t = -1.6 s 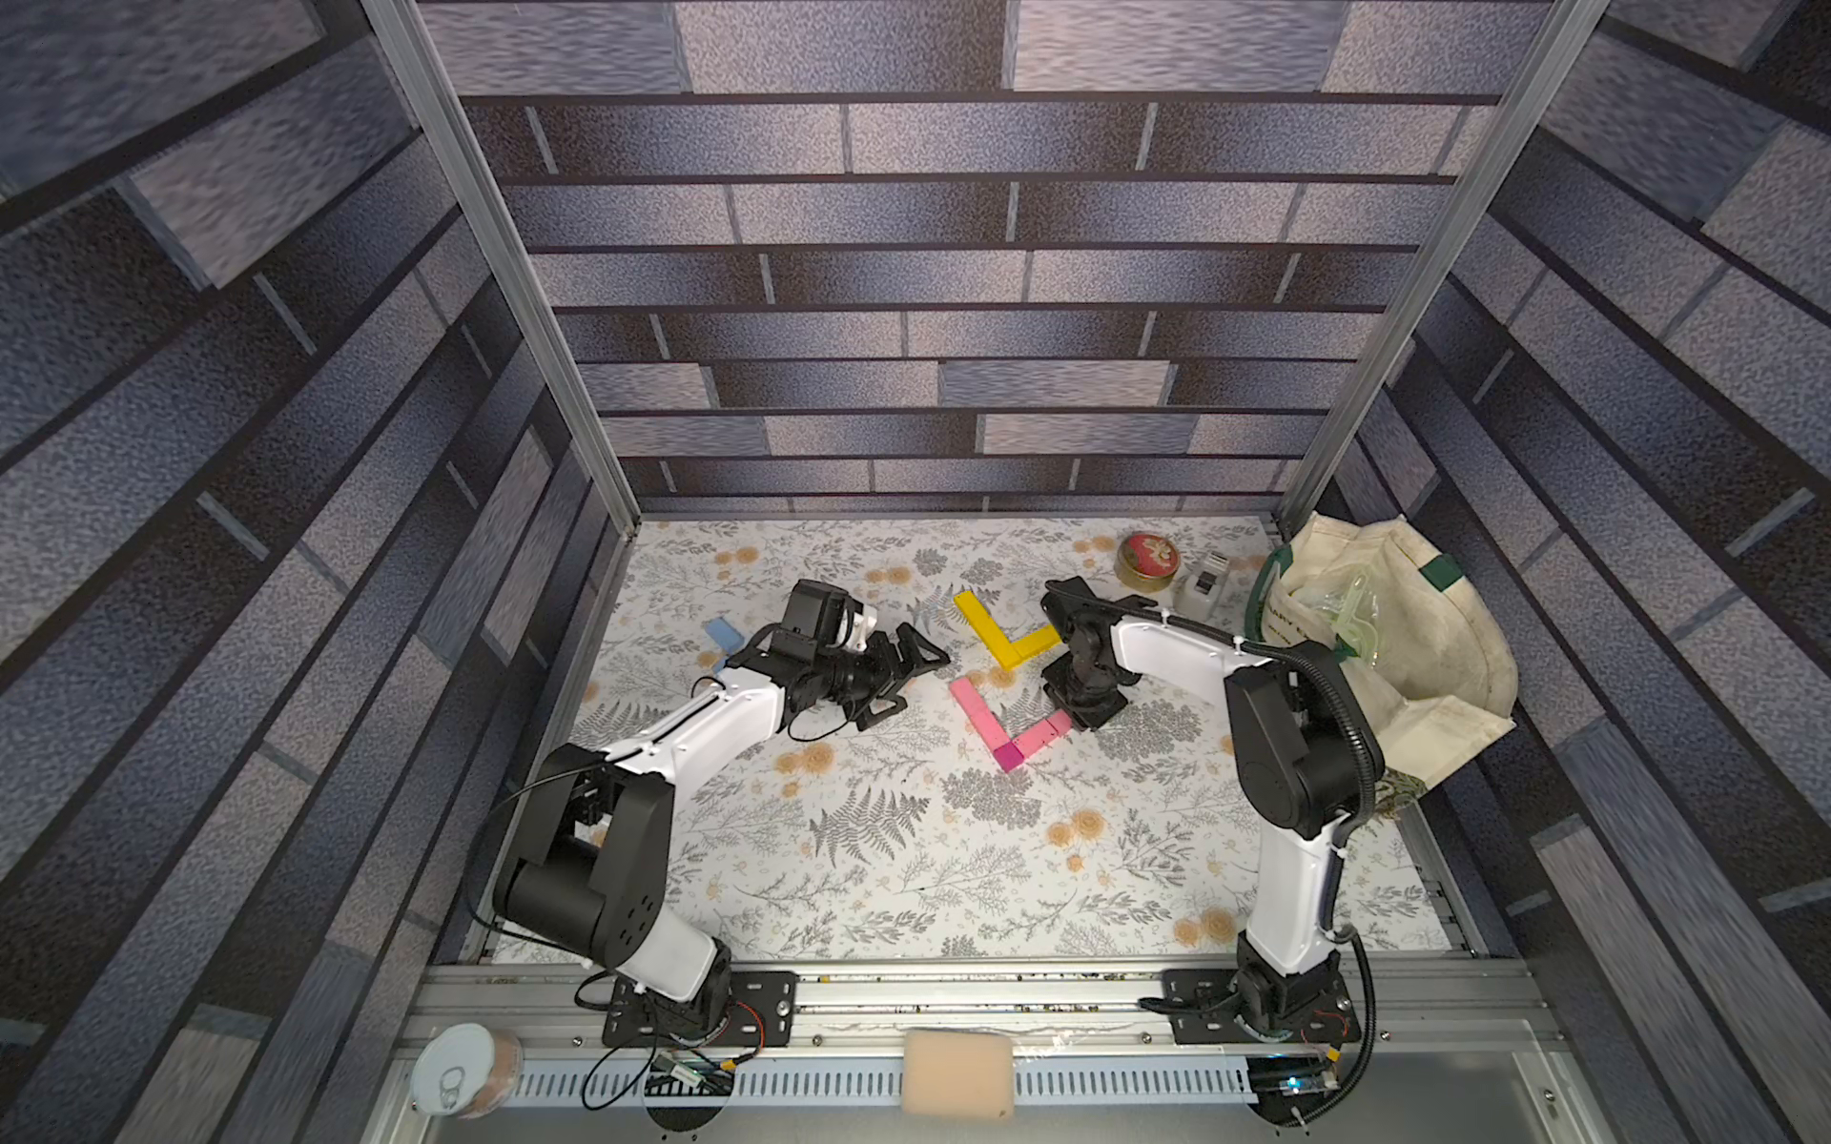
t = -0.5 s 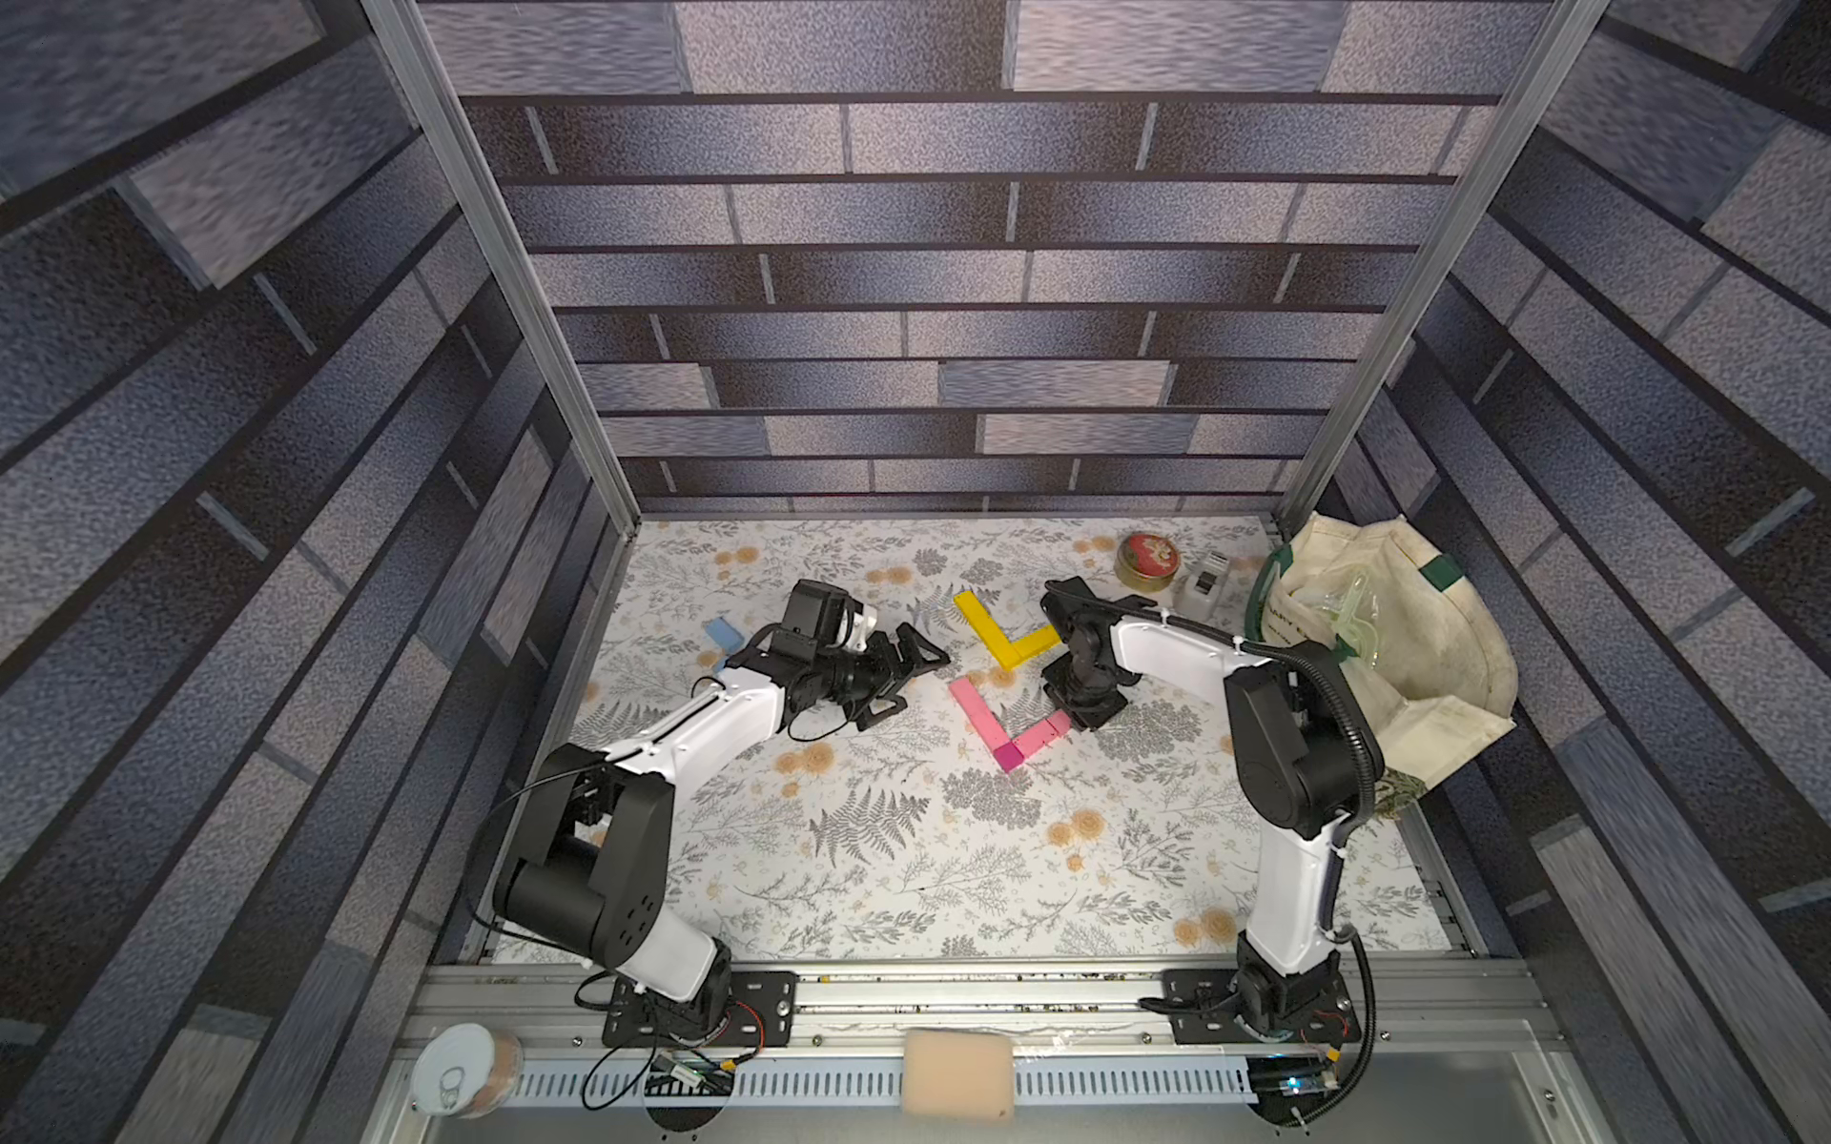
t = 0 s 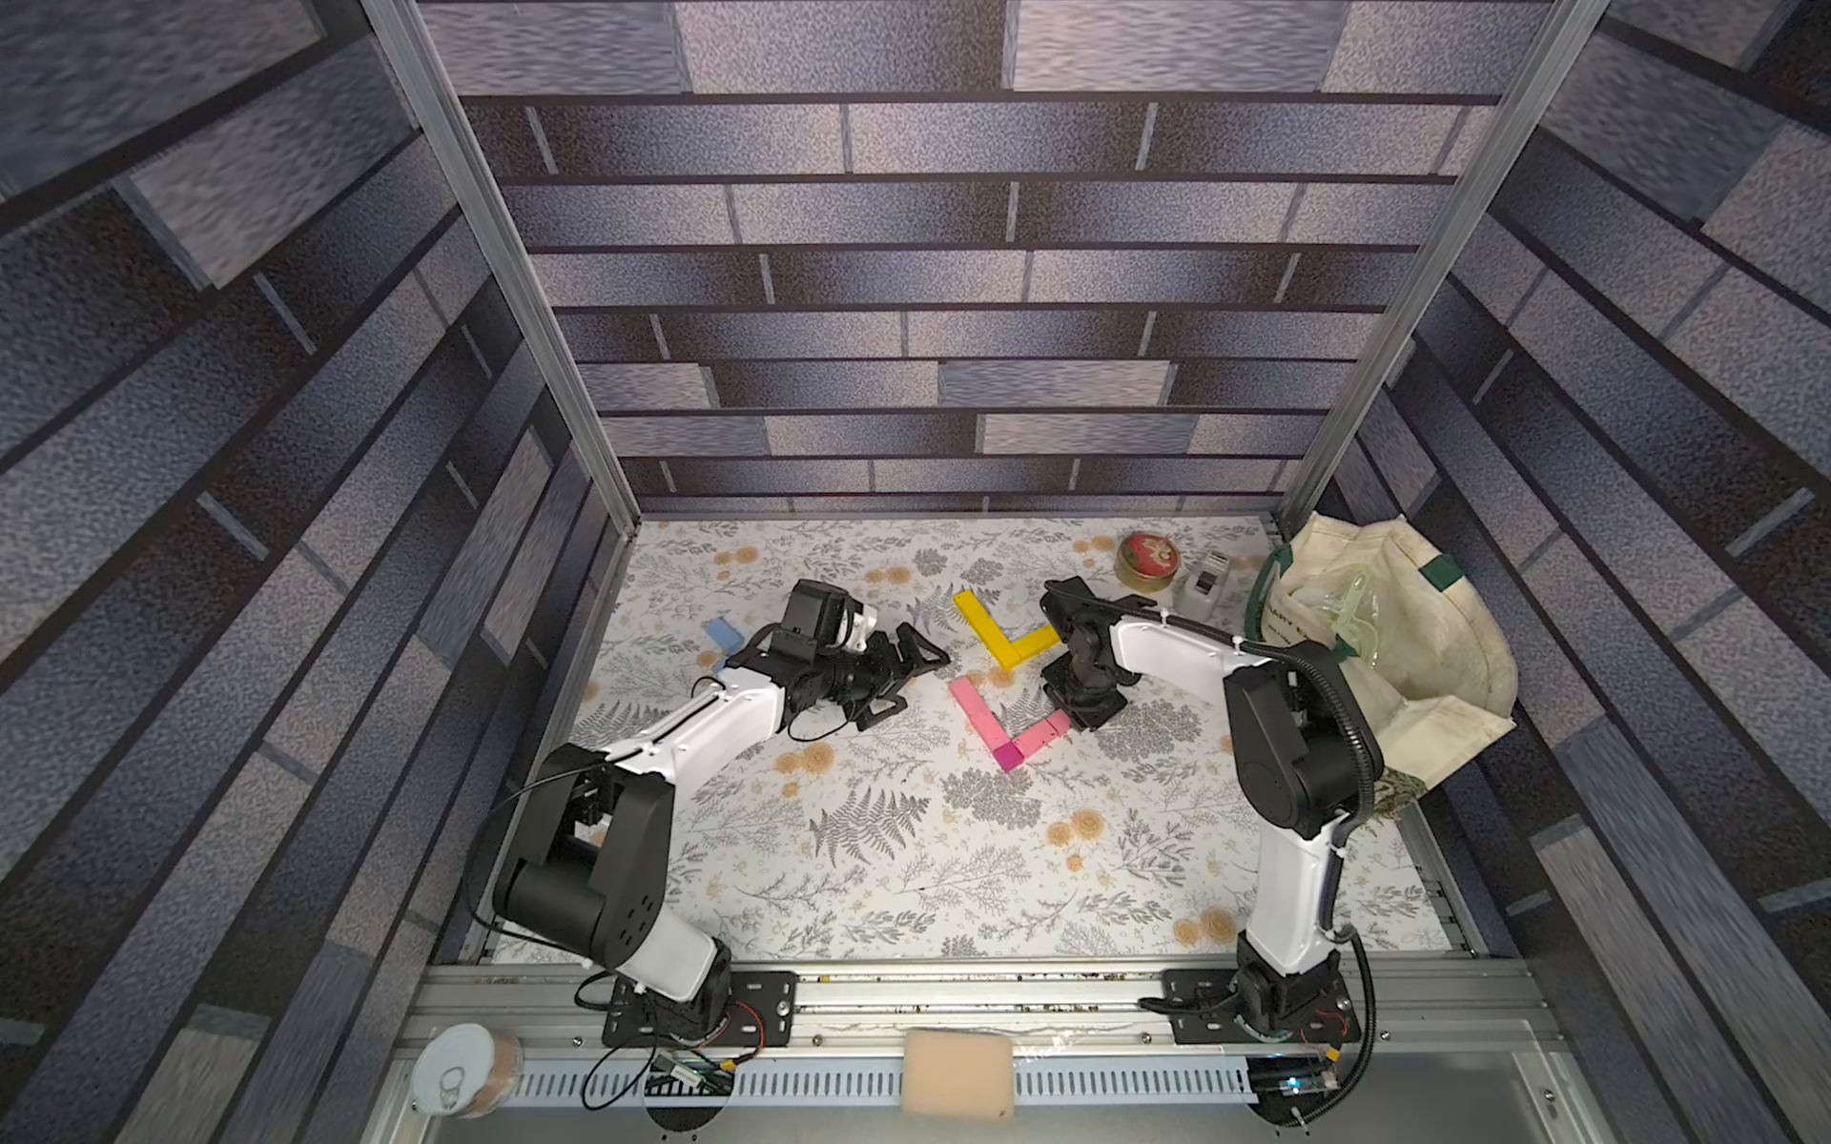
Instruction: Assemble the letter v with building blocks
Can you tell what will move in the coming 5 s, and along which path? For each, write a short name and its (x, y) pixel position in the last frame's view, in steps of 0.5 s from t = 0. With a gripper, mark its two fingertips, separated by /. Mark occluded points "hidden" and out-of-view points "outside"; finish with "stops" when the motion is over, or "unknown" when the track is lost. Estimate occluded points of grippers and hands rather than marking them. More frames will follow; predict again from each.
short pink block: hidden hidden hidden hidden hidden hidden hidden hidden (898, 664) (880, 672) (834, 694)
robot's left gripper: (906, 702)/(947, 660) (906, 701)/(947, 659) (906, 701)/(947, 659) (906, 702)/(947, 660) (906, 703)/(947, 661) (905, 706)/(946, 663) (905, 707)/(946, 664) (850, 664)/(903, 626) (844, 663)/(905, 655) (869, 663)/(916, 656) (855, 673)/(874, 667)
robot's right gripper: (1057, 710)/(1072, 728) (1056, 710)/(1072, 728) (1052, 710)/(1069, 728) (1053, 710)/(1069, 728) (1053, 711)/(1070, 730) (1055, 713)/(1073, 733) (1050, 701)/(1076, 726) (1054, 634)/(1111, 678) (1041, 606)/(1110, 620) (1059, 630)/(1130, 637) (1064, 627)/(1135, 636)

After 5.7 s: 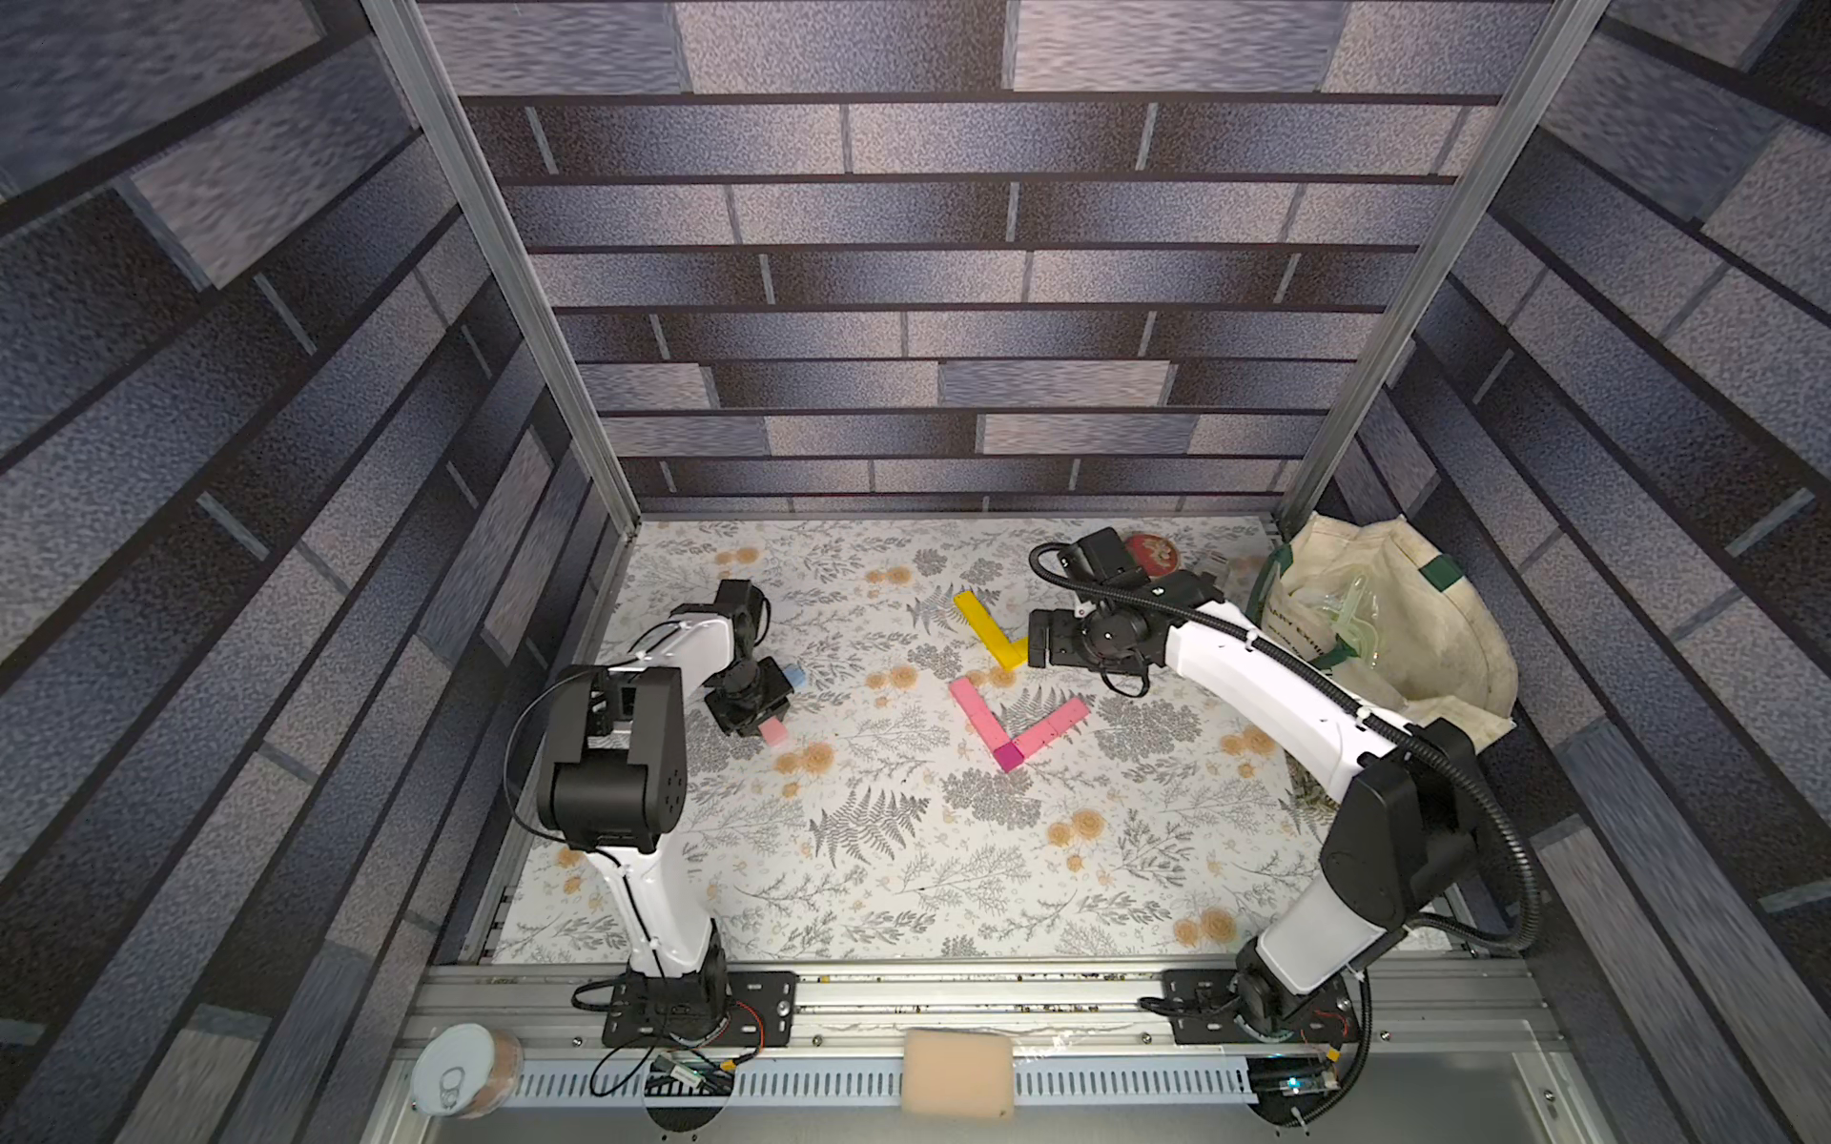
light blue block: (787, 681) (787, 681) (787, 681) (787, 681) (787, 681) (784, 683) (793, 687) (816, 712) (812, 755) (787, 758) (790, 758)
robot's left gripper: (763, 732)/(782, 720) (750, 725)/(768, 712) (752, 732)/(795, 709) (756, 645)/(807, 631) (771, 669)/(818, 663) (764, 678)/(808, 672) (782, 685)/(820, 680) (824, 688)/(843, 682) (805, 758)/(824, 746) (779, 765)/(797, 753) (780, 766)/(800, 752)
robot's right gripper: (1030, 650)/(1099, 656) (1010, 652)/(1078, 655) (992, 646)/(1061, 646) (999, 641)/(1068, 637) (1006, 647)/(1075, 643) (1013, 654)/(1083, 650) stops

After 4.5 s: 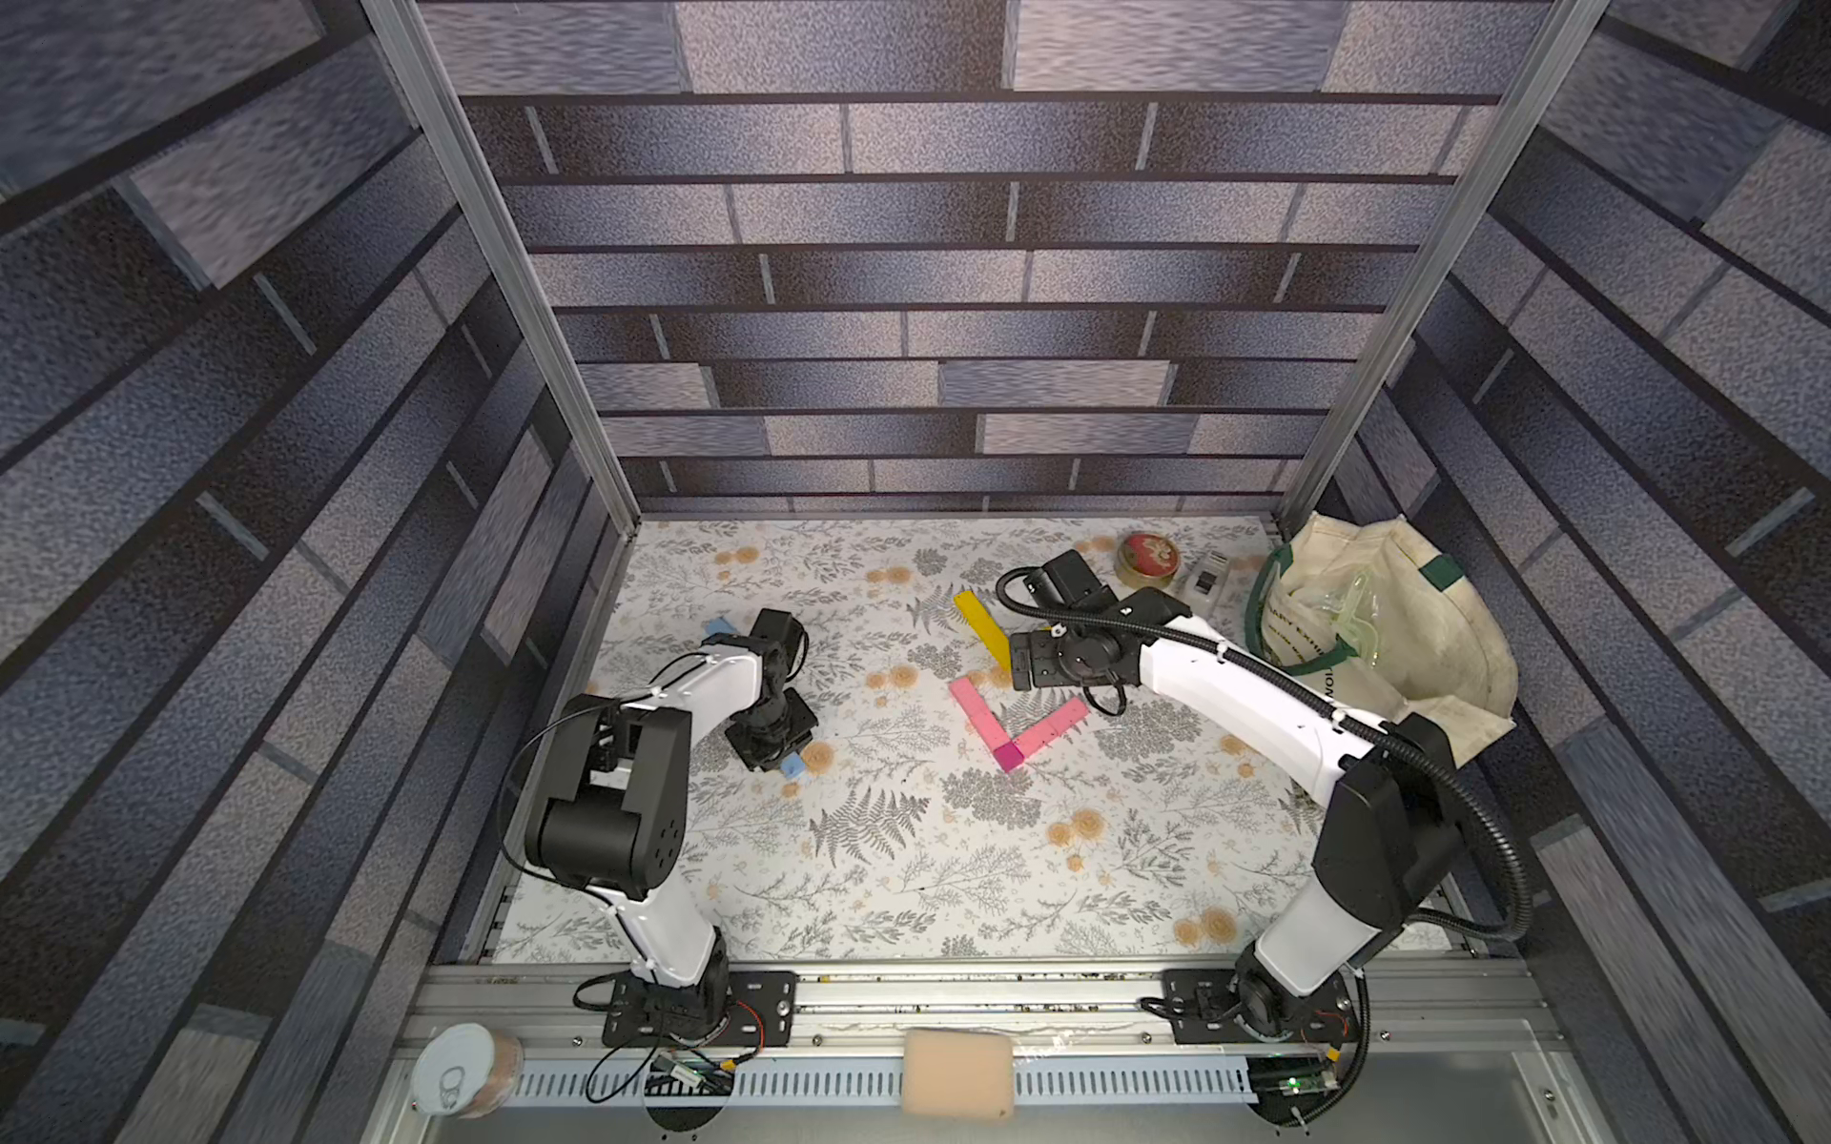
robot's left gripper: (779, 765)/(797, 753) (780, 766)/(800, 752) (781, 765)/(800, 753) (782, 762)/(801, 749) (781, 762)/(803, 747) (783, 759)/(802, 746) (780, 759)/(800, 746) (780, 759)/(805, 741) (740, 765)/(791, 730) (713, 669)/(761, 631) (720, 698)/(754, 672)

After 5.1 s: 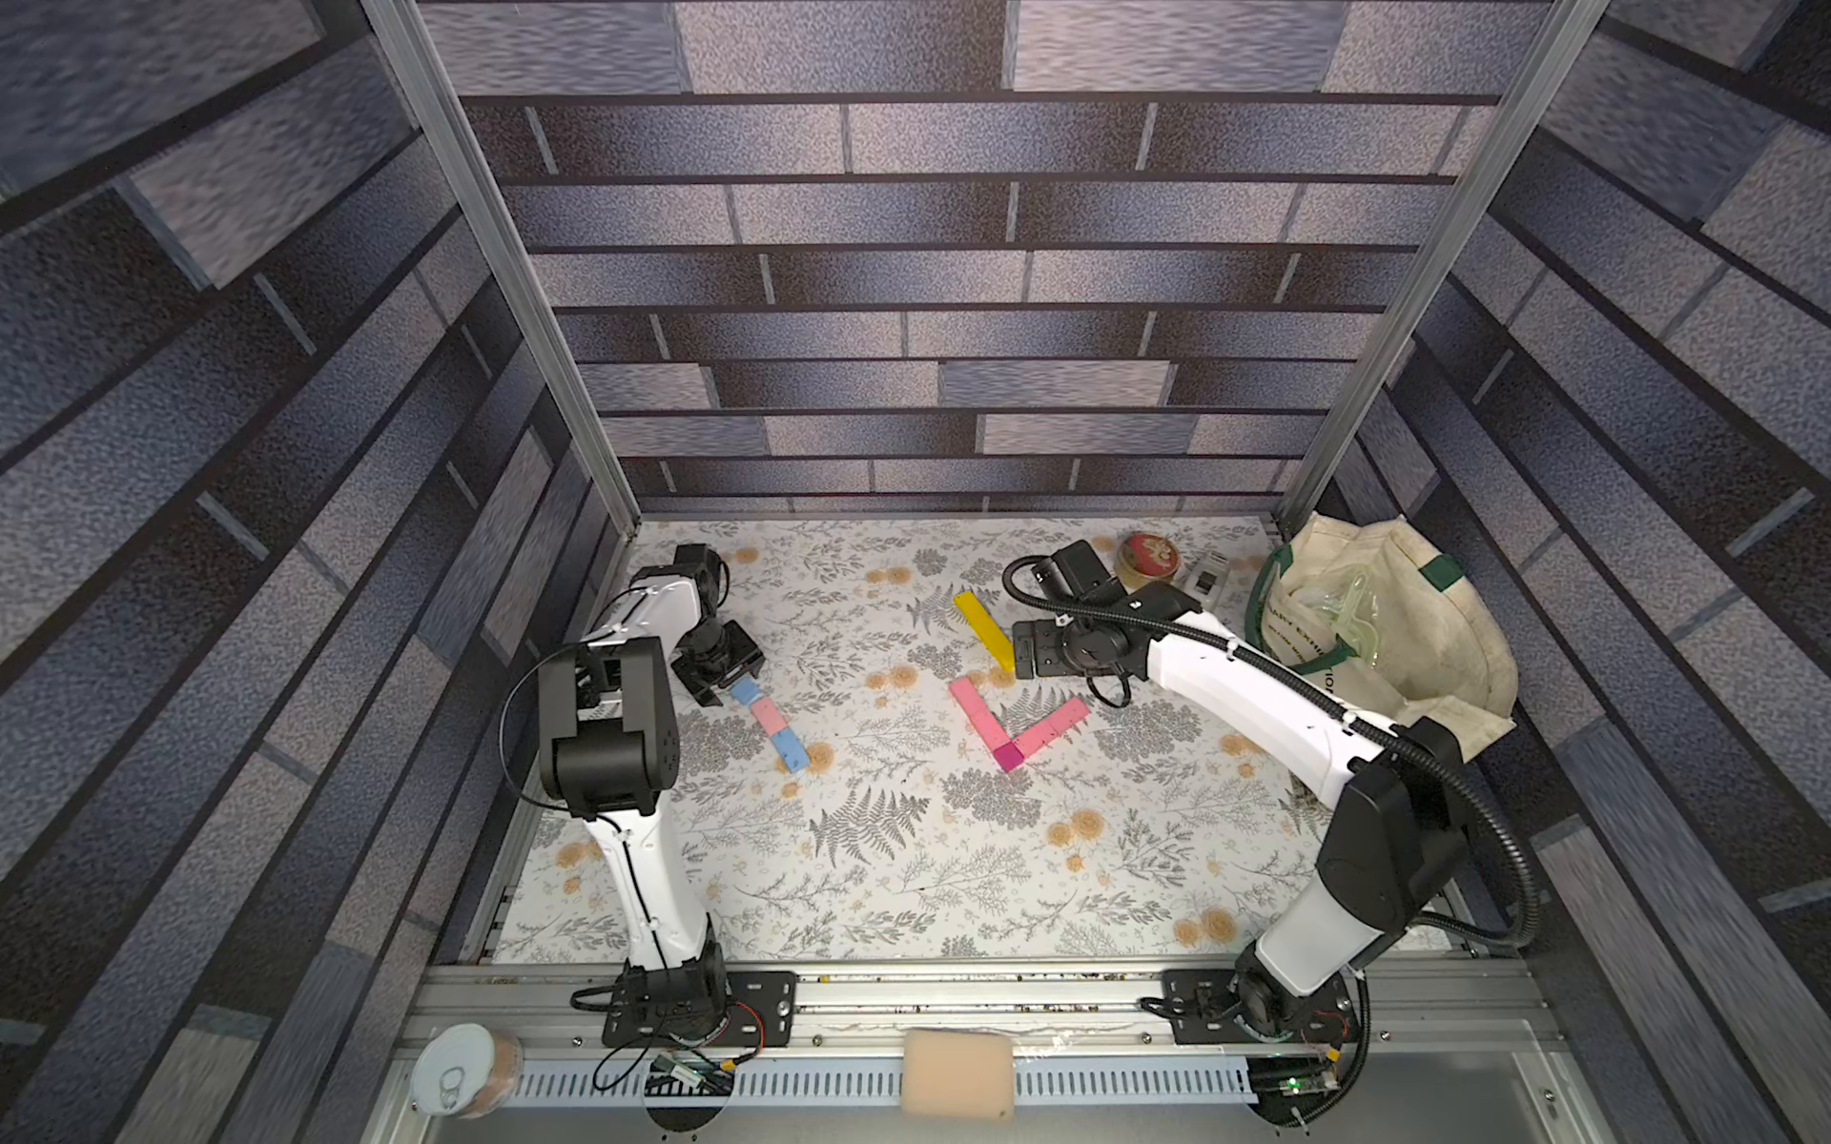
light blue block: (744, 689) (744, 692) (755, 678) (822, 738) (839, 796) (826, 798) (812, 792) stops
robot's left gripper: (722, 701)/(755, 676) (729, 702)/(753, 683) (743, 676)/(760, 664) (830, 756)/(851, 748) (809, 801)/(831, 793) (804, 796)/(826, 786) (795, 791)/(819, 777) (788, 795)/(825, 770) (791, 800)/(819, 781) (800, 794)/(820, 781) (798, 785)/(817, 772)

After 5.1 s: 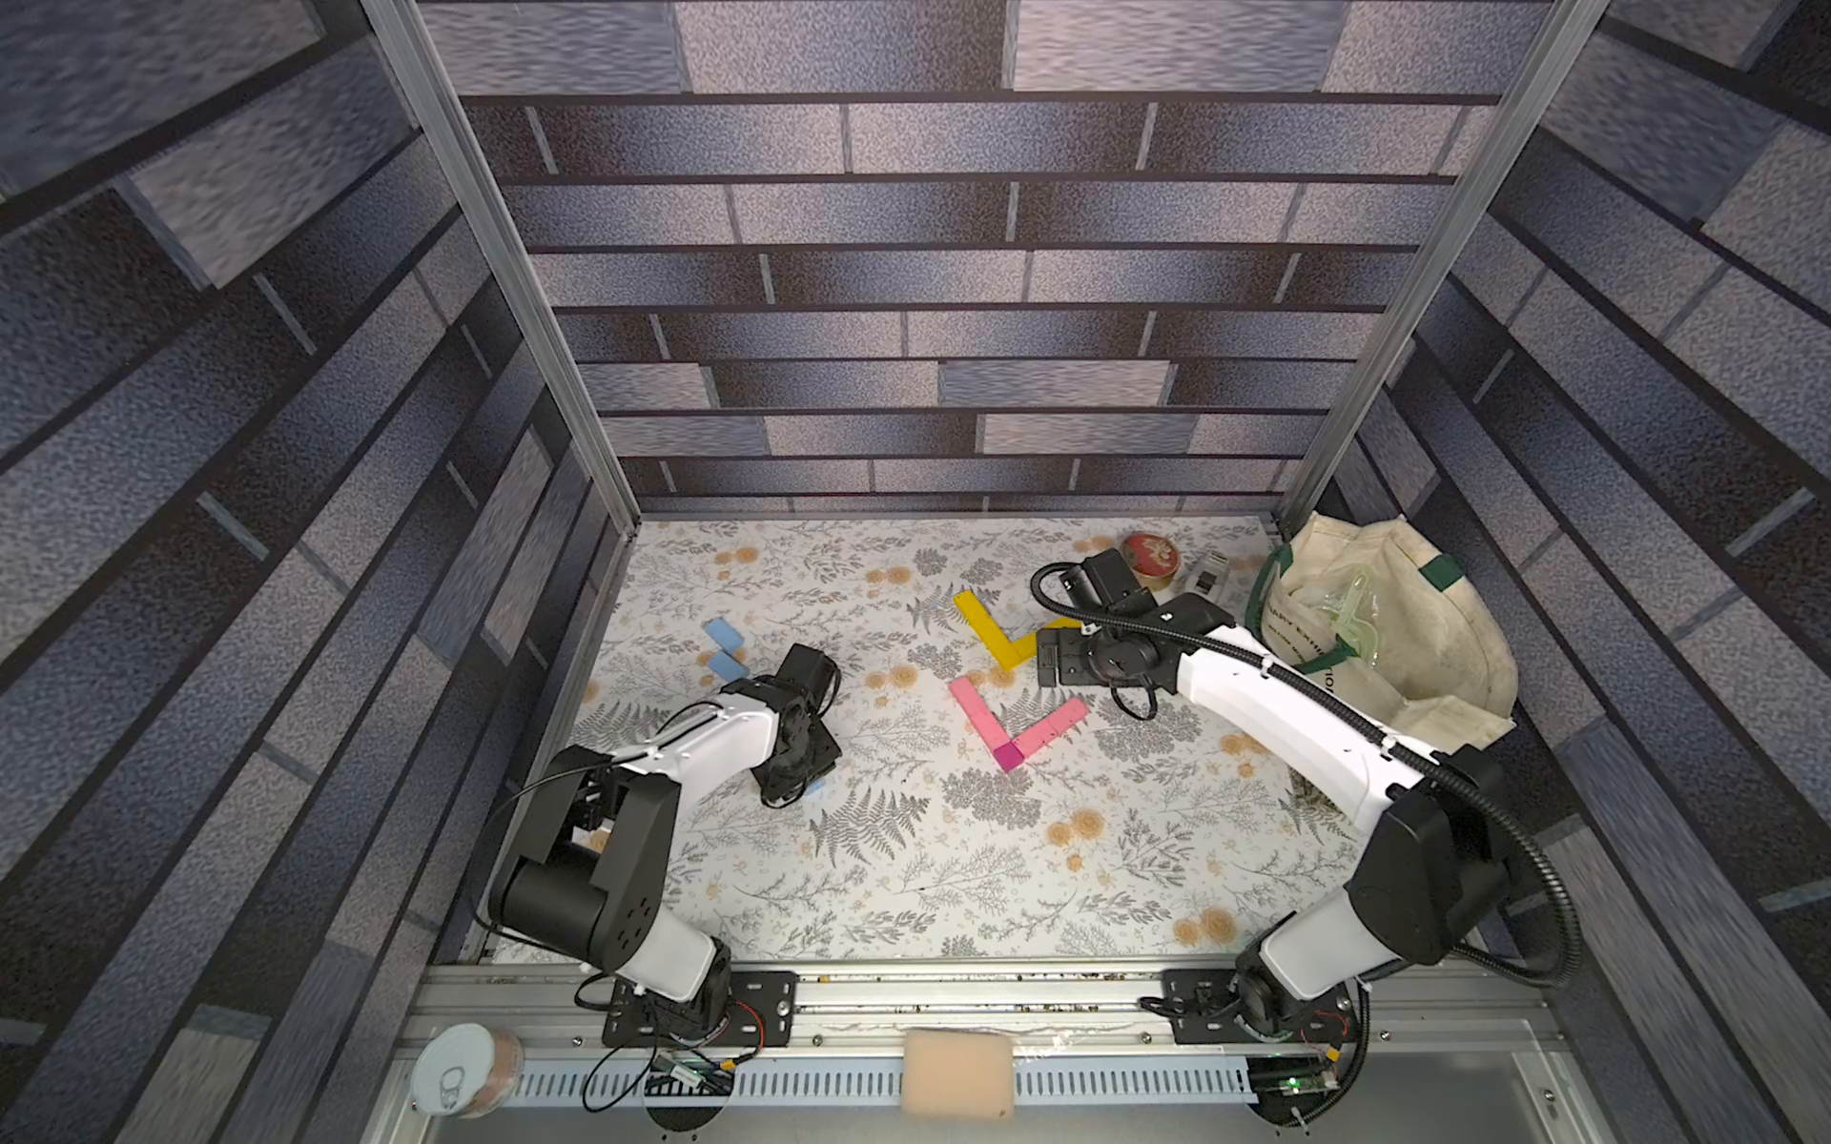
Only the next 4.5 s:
robot's left gripper: (797, 785)/(816, 771) (796, 784)/(816, 770) (794, 783)/(815, 769) (793, 783)/(818, 767) (770, 788)/(812, 758) (696, 709)/(744, 650) (715, 746)/(730, 676) (705, 750)/(713, 680) stops
robot's right gripper: (1045, 662)/(1116, 662) (1045, 662)/(1116, 662) (1044, 662)/(1116, 663) (1043, 661)/(1114, 662) (1036, 661)/(1106, 662) (998, 670)/(1066, 660) (867, 791)/(922, 745) (817, 812)/(873, 767) (805, 799)/(863, 758) (807, 793)/(866, 754)

